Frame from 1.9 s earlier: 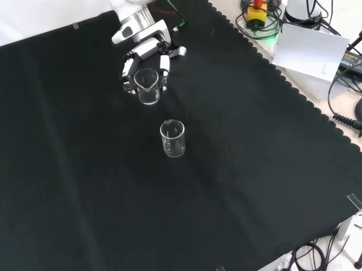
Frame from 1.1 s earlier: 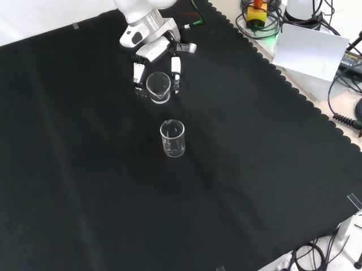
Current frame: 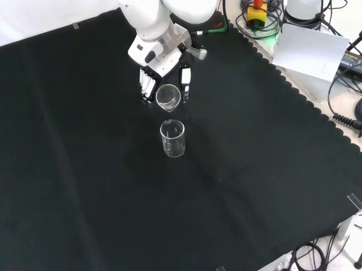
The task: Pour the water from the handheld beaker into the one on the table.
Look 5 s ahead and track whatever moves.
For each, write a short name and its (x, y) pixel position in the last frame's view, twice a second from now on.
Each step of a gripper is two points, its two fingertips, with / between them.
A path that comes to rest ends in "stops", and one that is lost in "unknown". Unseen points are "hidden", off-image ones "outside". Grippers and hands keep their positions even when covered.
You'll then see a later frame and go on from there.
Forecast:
clear glass beaker: (169, 97) (167, 99) (169, 101) (172, 103) (174, 104) (175, 105) (176, 105) stops
black and white robot gripper: (150, 105)/(184, 101) (149, 108)/(183, 102) (152, 110)/(186, 103) (154, 111)/(189, 103) (157, 113)/(191, 104) (157, 114)/(191, 104) (157, 115)/(192, 105) (158, 116)/(193, 105) stops

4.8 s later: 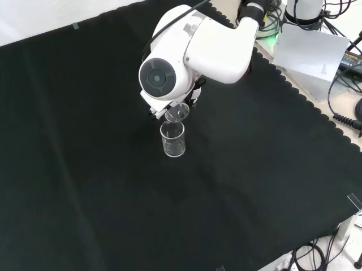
clear glass beaker: (176, 107) (177, 107) (177, 108) (177, 108) (177, 108) (177, 108) (177, 108) (177, 108) (176, 108) (174, 107) (169, 104)
black and white robot gripper: (157, 118)/(193, 106) (157, 118)/(193, 107) (157, 118)/(193, 107) (157, 119)/(193, 107) (157, 119)/(193, 108) (157, 119)/(193, 108) (157, 119)/(193, 108) (157, 119)/(193, 108) (156, 119)/(193, 108) (154, 118)/(191, 107) (150, 113)/(186, 103)

